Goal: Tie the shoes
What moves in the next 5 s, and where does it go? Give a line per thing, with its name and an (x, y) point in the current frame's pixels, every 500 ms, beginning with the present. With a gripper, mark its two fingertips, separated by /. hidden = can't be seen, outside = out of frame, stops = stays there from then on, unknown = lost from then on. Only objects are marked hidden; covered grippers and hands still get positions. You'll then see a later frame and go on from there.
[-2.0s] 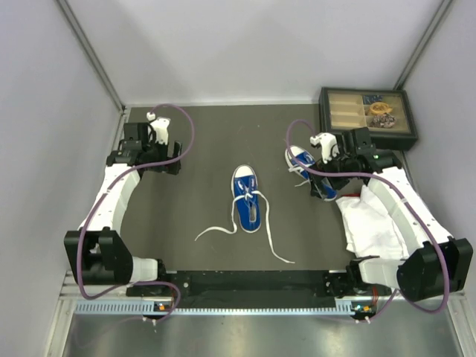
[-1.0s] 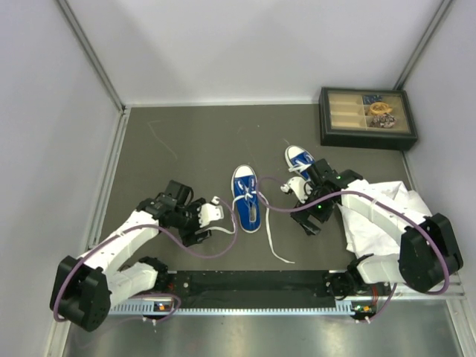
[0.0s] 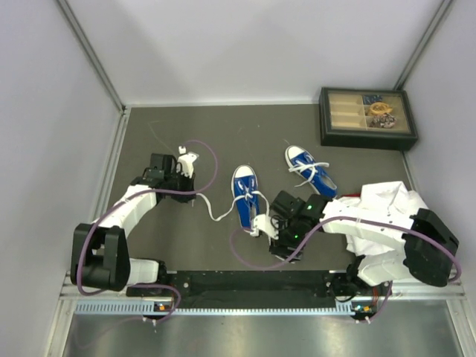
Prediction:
white shoelace: (244, 210) (244, 209) (243, 198) (241, 185) (246, 186) (246, 188) (235, 198) (229, 204) (227, 197) stops
robot's left gripper: (196, 197)/(196, 197) (199, 196)/(199, 196) (200, 185)/(200, 185) (195, 169)/(195, 169) (220, 186)/(220, 186) (222, 184)/(222, 184) (212, 212)/(212, 212) (214, 208)/(214, 208) (209, 159)/(209, 159) (214, 171)/(214, 171) (215, 172)/(215, 172)
robot's right gripper: (288, 259)/(288, 242) (279, 261)/(279, 255) (288, 200)/(288, 200) (279, 162)/(279, 162) (280, 160)/(280, 160) (256, 158)/(256, 158) (207, 200)/(207, 200) (214, 187)/(223, 176) (246, 180)/(255, 168) (220, 216)/(222, 200) (212, 212)/(212, 200)

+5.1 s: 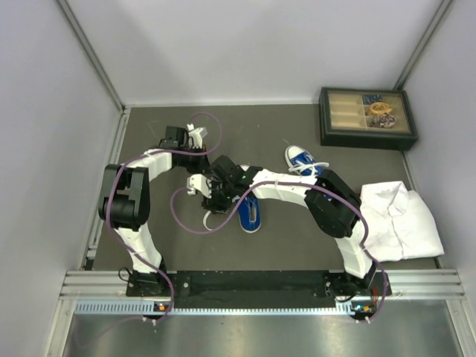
white shoelace: (227, 196) (227, 195) (227, 194) (231, 197) (232, 201) stops
robot's left gripper: (214, 173)/(214, 173) (214, 173)/(214, 173) (212, 174)/(212, 174) (206, 182)/(206, 182) (204, 195)/(207, 201) (234, 191)/(238, 196) (243, 194)/(243, 194) (246, 192)/(246, 192) (245, 197)/(245, 197) (247, 199)/(247, 199) (238, 202)/(242, 206)
robot's right gripper: (213, 212)/(213, 200) (214, 213)/(213, 203) (216, 210)/(216, 210) (238, 195)/(238, 195) (260, 205)/(260, 205) (258, 205)/(258, 205) (255, 202)/(255, 202) (250, 195)/(250, 195) (248, 195)/(248, 195) (245, 193)/(245, 193) (243, 189)/(243, 189)

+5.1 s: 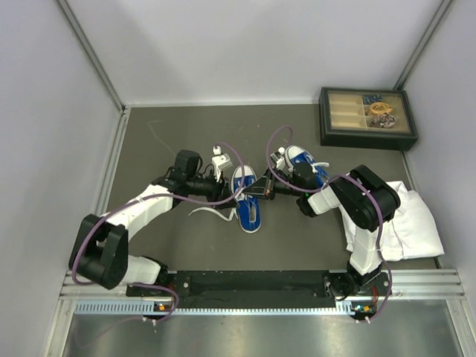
white shoelace: (231, 204) (231, 203) (231, 203) (230, 203) (230, 201) (230, 201) (230, 201) (232, 199) (240, 193) (248, 193) (248, 198)
robot's left gripper: (235, 199)/(239, 205) (223, 186)/(228, 190) (235, 186)/(239, 190) (239, 183)/(239, 183) (232, 181)/(232, 181) (232, 180)/(232, 180) (233, 182)/(233, 182) (233, 180)/(233, 180) (232, 179)/(232, 179) (213, 175)/(213, 175) (209, 192)/(216, 194)
robot's right gripper: (243, 189)/(243, 189) (242, 189)/(242, 189) (242, 189)/(242, 189) (244, 191)/(245, 192) (241, 186)/(246, 180) (218, 226)/(218, 213) (228, 225)/(227, 214) (229, 219)/(229, 219) (245, 184)/(245, 184) (288, 196)/(288, 196) (286, 204)/(286, 204)

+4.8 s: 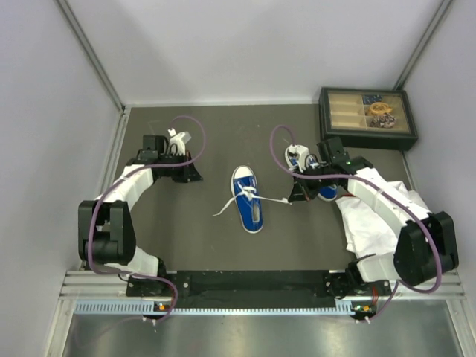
white shoelace: (248, 197) (248, 199) (247, 199) (235, 195) (229, 190) (229, 191) (229, 192) (234, 196) stops
robot's left gripper: (203, 179)/(203, 179) (221, 203)/(226, 206) (227, 207)/(229, 209) (193, 188)/(193, 188) (170, 175)/(170, 175) (178, 171)/(178, 171) (183, 178)/(183, 178) (181, 183)/(187, 186) (182, 156)/(194, 170) (204, 163)/(206, 182) (207, 185)/(207, 194)
robot's right gripper: (289, 200)/(289, 200) (285, 206)/(285, 206) (280, 208)/(280, 208) (279, 210)/(279, 210) (287, 197)/(287, 197) (274, 211)/(274, 211) (260, 218)/(260, 218) (271, 203)/(280, 201) (289, 193)/(292, 170) (277, 195)/(271, 170) (276, 206)/(267, 187)

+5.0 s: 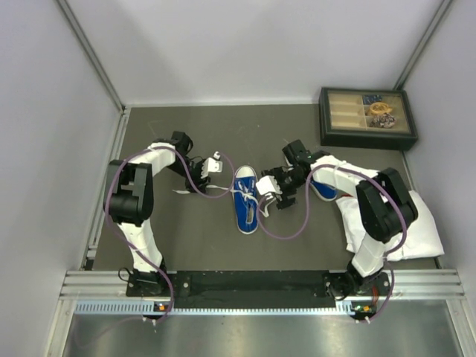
white shoelace: (236, 196) (235, 196) (234, 196) (234, 196) (244, 201) (245, 202) (245, 202) (245, 202) (246, 201) (249, 201) (252, 201)
robot's left gripper: (208, 185)/(207, 193) (205, 189)/(205, 190) (191, 188)/(191, 188) (187, 194)/(187, 194) (199, 189)/(200, 199) (213, 181)/(213, 191) (220, 190)/(219, 198) (217, 199)/(216, 206) (225, 201)/(224, 201) (227, 192)/(227, 192) (235, 185)/(235, 185)
robot's right gripper: (277, 205)/(267, 186) (271, 202)/(270, 200) (291, 198)/(291, 198) (305, 208)/(305, 208) (293, 202)/(296, 183) (286, 144)/(300, 115) (292, 170)/(305, 144) (297, 201)/(306, 177) (300, 202)/(309, 183) (301, 202)/(304, 195) (291, 208)/(293, 203)

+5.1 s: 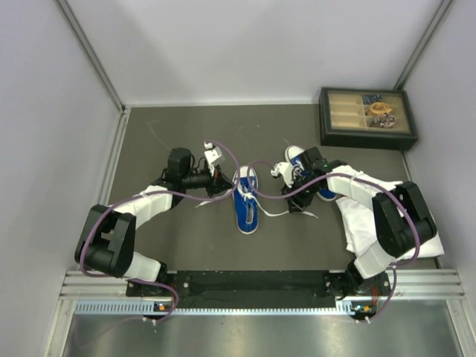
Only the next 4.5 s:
white shoelace: (252, 201) (251, 200) (248, 194) (240, 187) (233, 189) stops
robot's left gripper: (235, 185)/(235, 185) (236, 187)/(236, 187) (234, 191)/(234, 191) (233, 193)/(233, 193) (233, 196)/(233, 196) (235, 191)/(235, 191) (237, 189)/(237, 189) (238, 188)/(238, 188) (238, 189)/(238, 189) (234, 185)/(236, 192)
robot's right gripper: (291, 210)/(294, 204) (292, 210)/(293, 209) (284, 177)/(284, 177) (235, 147)/(235, 147) (220, 171)/(228, 164) (233, 173)/(241, 167) (232, 185)/(239, 182) (234, 187)/(237, 186) (236, 188)/(239, 187) (239, 187)/(239, 187)

